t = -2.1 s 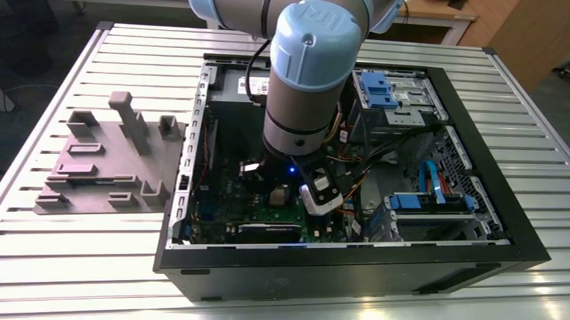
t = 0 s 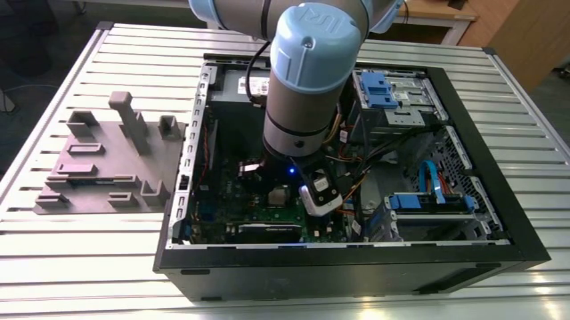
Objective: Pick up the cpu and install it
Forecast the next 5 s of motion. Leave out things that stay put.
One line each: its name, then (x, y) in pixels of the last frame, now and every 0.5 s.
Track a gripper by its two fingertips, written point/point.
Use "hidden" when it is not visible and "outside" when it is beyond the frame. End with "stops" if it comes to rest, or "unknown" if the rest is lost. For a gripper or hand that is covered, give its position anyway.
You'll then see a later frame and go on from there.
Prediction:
gripper: (291, 203)/(269, 203) (291, 203)/(269, 203) (291, 202)/(269, 202) (292, 200)/(269, 200) (286, 199)/(274, 199) (281, 198)/(280, 198) (281, 198)/(280, 198) (281, 198)/(280, 198) (281, 198)/(280, 198) (281, 197)/(280, 197) (281, 193)/(281, 193)

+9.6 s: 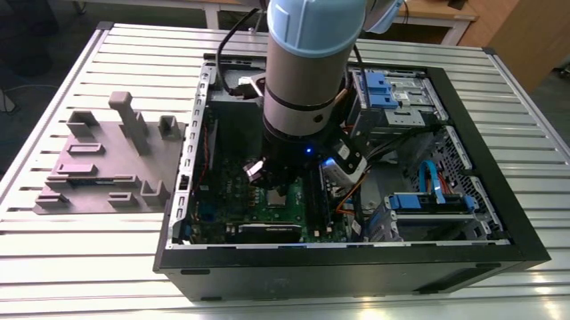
gripper: (284, 193)/(284, 193) (284, 193)/(283, 193) (283, 186)/(283, 186) (282, 185)/(282, 185) (281, 185)/(281, 185) (285, 185)/(284, 185) (291, 184)/(291, 185) (292, 177)/(291, 177) stops

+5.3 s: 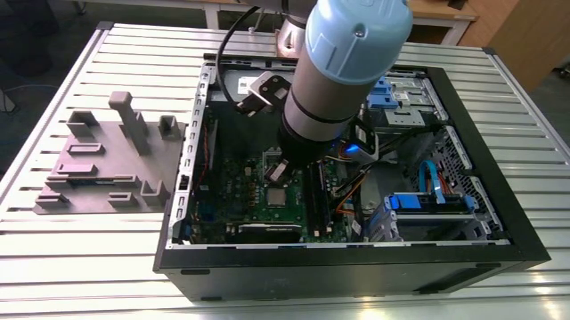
gripper: (290, 176)/(289, 176) (293, 174)/(293, 175) (297, 167)/(296, 168) (296, 167)/(296, 167) (294, 168)/(294, 168) (295, 167)/(295, 167) (296, 165)/(296, 165) (297, 163)/(297, 163) (297, 162)/(297, 163) (298, 159)/(298, 159) (300, 156)/(300, 157)

